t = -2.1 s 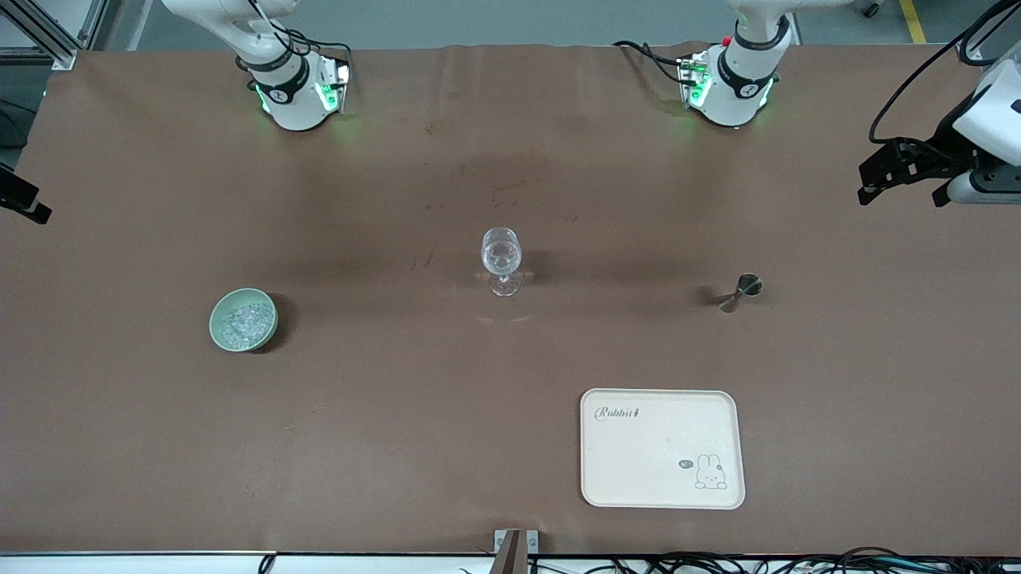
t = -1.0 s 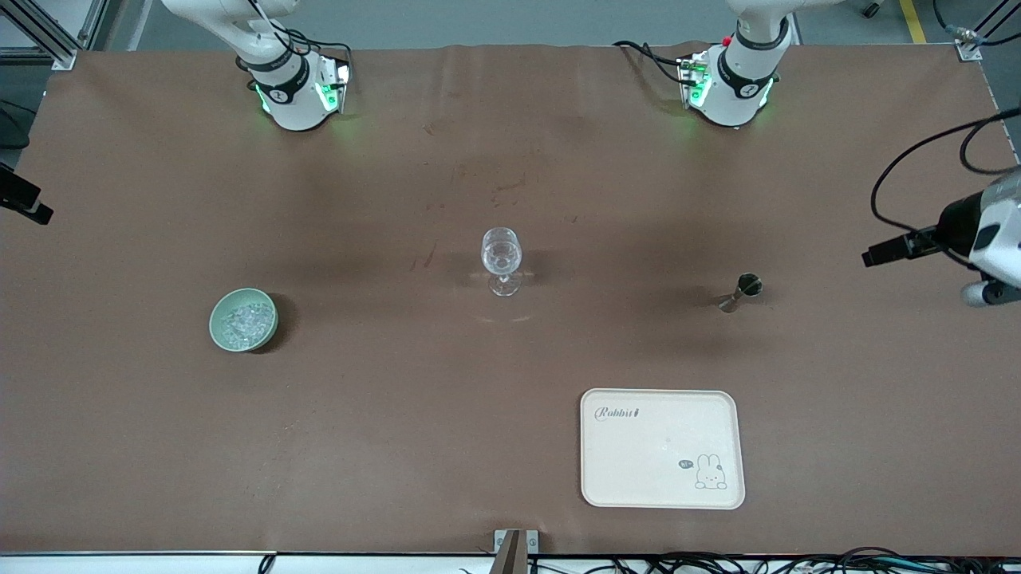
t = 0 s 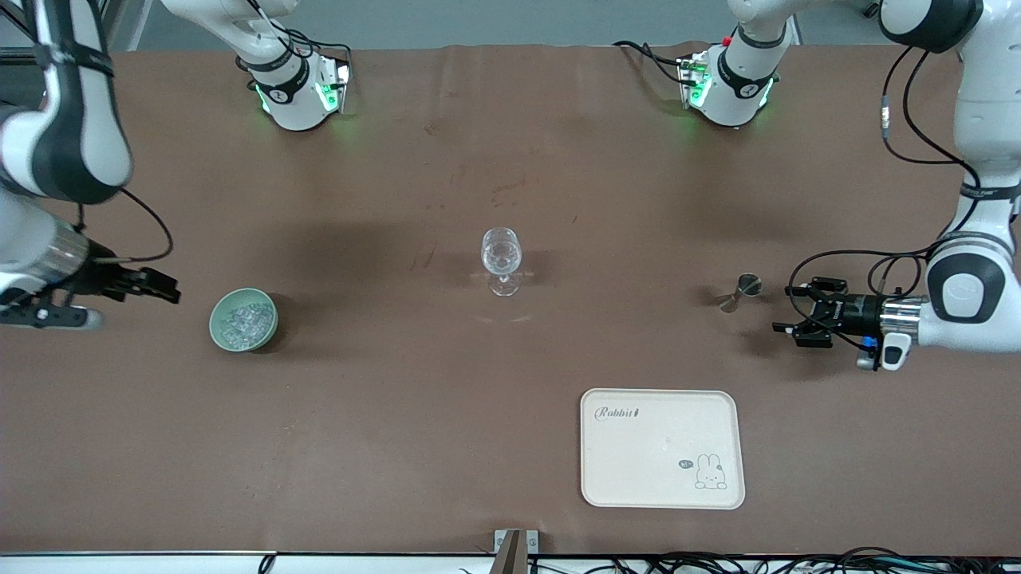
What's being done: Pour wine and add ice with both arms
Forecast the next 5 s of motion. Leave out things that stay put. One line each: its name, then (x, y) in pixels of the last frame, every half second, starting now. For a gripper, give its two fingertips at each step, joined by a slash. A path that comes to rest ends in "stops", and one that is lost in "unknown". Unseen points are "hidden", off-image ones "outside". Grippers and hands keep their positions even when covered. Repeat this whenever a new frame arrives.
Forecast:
metal jigger: (740, 293) (740, 293) (740, 293) (739, 293) (735, 293) (730, 293) (710, 292) (659, 282) (588, 269) (536, 259) (525, 251)
robot's left gripper: (775, 325)/(786, 292) (747, 318)/(753, 289) (735, 312)/(739, 288) (731, 307)/(734, 288) (730, 301)/(732, 291) (726, 300)/(728, 291) (701, 300)/(703, 292) (671, 293)/(674, 284) (587, 283)/(591, 274) (536, 273)/(539, 263) (529, 264)/(532, 254)
robot's right gripper: (124, 296)/(175, 298) (189, 312)/(233, 313) (219, 313)/(248, 314) (228, 313)/(251, 313) (231, 313)/(251, 312) (233, 312)/(251, 312) (236, 313)/(251, 313) (237, 314)/(248, 314) (210, 315)/(222, 315) (130, 300)/(146, 300) (40, 233)/(57, 234)

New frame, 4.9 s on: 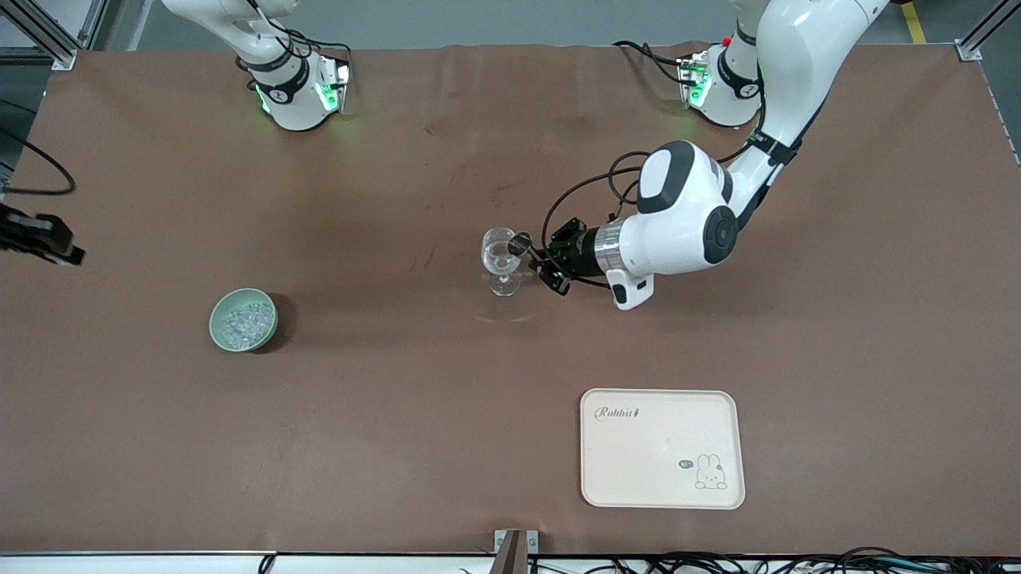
metal jigger: (526, 252) (522, 248) (522, 246) (520, 243) (519, 241) (525, 258) (573, 301) (642, 356) (708, 410) stops
robot's left gripper: (532, 266)/(535, 256) (526, 260)/(530, 250) (528, 260)/(532, 250) (523, 253)/(527, 244) (525, 254)/(528, 245) (525, 266)/(528, 256) (572, 314)/(573, 302) (661, 394)/(659, 382) (705, 421)/(701, 410) (705, 427)/(700, 417) (708, 432)/(699, 413)
robot's right gripper: (62, 255)/(78, 256) (20, 207)/(38, 208) (29, 208)/(46, 209) (33, 209)/(51, 210) (32, 209)/(50, 210) (33, 209)/(51, 210) (95, 206)/(112, 207) (279, 201)/(295, 203) (444, 228)/(459, 231) (480, 241)/(493, 244) (486, 242)/(499, 245)

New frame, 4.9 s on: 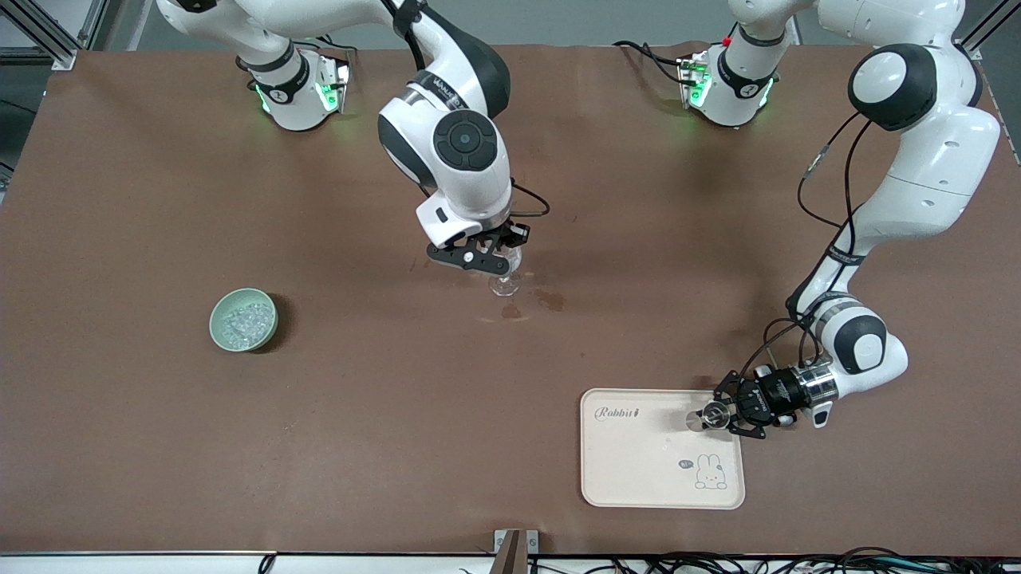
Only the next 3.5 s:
robot's left gripper: (704, 428)/(699, 417) (741, 428)/(726, 386) (808, 388)/(806, 345) (847, 342)/(878, 308) (888, 280)/(952, 270) (882, 219)/(952, 214) (860, 179)/(928, 176) (829, 176)/(898, 174)
robot's right gripper: (486, 242)/(499, 244) (487, 241)/(500, 244) (489, 241)/(501, 244) (478, 237)/(512, 246) (467, 235)/(513, 248) (348, 241)/(404, 261) (106, 244)/(171, 265) (4, 215)/(74, 229)

